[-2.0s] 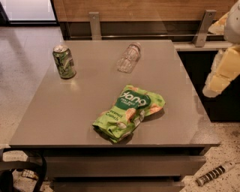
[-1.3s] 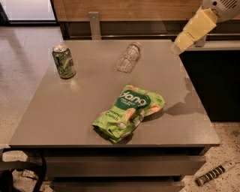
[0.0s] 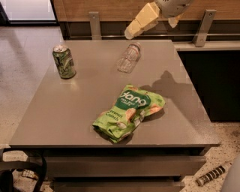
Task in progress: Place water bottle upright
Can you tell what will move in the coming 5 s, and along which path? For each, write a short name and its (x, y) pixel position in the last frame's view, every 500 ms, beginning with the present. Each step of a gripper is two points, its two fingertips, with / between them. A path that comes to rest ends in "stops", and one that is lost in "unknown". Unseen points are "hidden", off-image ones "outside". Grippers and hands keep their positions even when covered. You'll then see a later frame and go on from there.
robot gripper with yellow fingers: (128, 37)/(173, 27) (130, 32)/(176, 30) (130, 33)/(178, 40) (124, 34)/(172, 41) (115, 33)/(163, 40) (108, 33)/(155, 40) (107, 37)/(154, 45) (108, 42)/(154, 50) (108, 47)/(154, 54) (106, 50)/(150, 58) (107, 52)/(149, 60)

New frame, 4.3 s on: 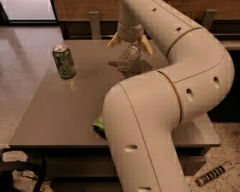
clear plastic water bottle: (129, 57) (129, 57) (129, 57) (129, 57) (131, 57) (131, 56) (131, 56) (136, 54) (140, 50) (145, 44) (150, 38)
robot gripper with yellow fingers: (106, 49)/(151, 57) (106, 52)/(149, 59) (111, 53)/(149, 61) (117, 54)/(147, 63) (123, 57)/(139, 62) (124, 57)/(139, 62) (124, 56)/(139, 62) (129, 53)/(144, 59) (133, 50)/(148, 56) (137, 45)/(152, 49) (141, 39)/(157, 42)

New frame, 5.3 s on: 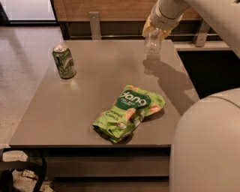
clear plastic water bottle: (154, 34) (153, 27) (153, 23) (150, 23) (148, 24) (147, 24) (143, 23) (139, 21) (138, 22) (137, 23) (135, 26)
robot gripper with yellow fingers: (144, 36)/(159, 38) (143, 29)/(157, 28) (143, 26)/(155, 21) (141, 28)/(151, 22) (139, 32)/(149, 23) (138, 32)/(148, 24) (135, 30)/(145, 21) (131, 28)/(142, 19) (130, 29)/(141, 20) (129, 31)/(140, 21) (127, 33)/(139, 24)

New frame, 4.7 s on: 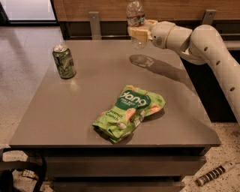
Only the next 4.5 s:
clear plastic water bottle: (136, 23) (135, 27) (135, 32) (134, 37) (134, 40) (135, 43) stops
robot gripper with yellow fingers: (128, 31)/(140, 22) (127, 34)/(139, 25) (127, 39)/(138, 30) (126, 43)/(138, 34) (126, 46)/(138, 38) (127, 49)/(139, 41) stops

